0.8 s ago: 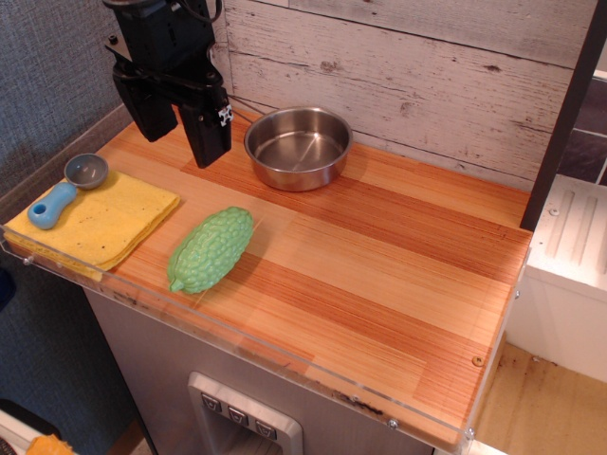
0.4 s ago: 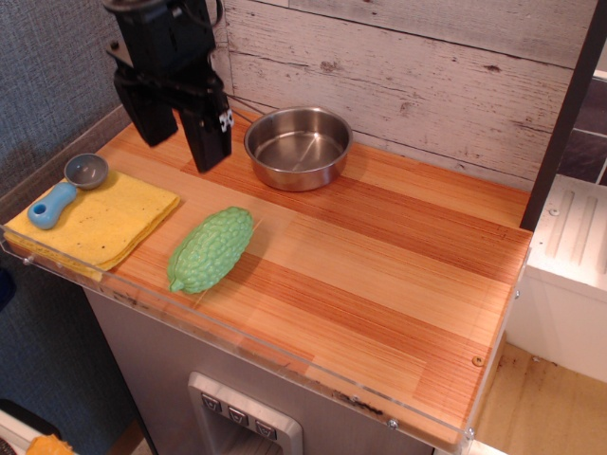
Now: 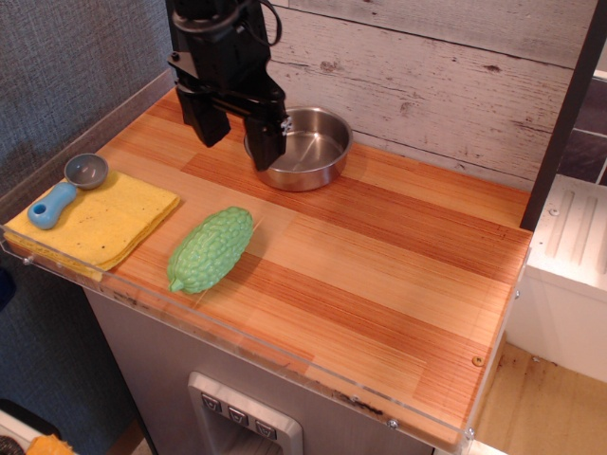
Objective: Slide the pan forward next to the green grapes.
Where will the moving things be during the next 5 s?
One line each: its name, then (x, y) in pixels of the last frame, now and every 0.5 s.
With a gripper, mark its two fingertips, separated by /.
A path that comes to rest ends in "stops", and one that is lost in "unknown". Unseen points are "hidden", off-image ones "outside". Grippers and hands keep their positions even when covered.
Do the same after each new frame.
small steel pan with wire handle: (298, 148) (298, 148) (298, 148) (296, 151) (282, 149) (300, 159) (340, 176) (328, 227) (331, 232) (367, 255) (366, 272)
black robot gripper: (216, 140)/(268, 164) (277, 129)/(327, 154) (290, 157)/(338, 181) (297, 177)/(328, 198) (293, 164)/(309, 181) (310, 171)/(320, 189) (344, 195)/(353, 219) (340, 249)/(345, 275) (336, 256)/(334, 282) (365, 283)/(362, 313) (366, 270)/(363, 317)

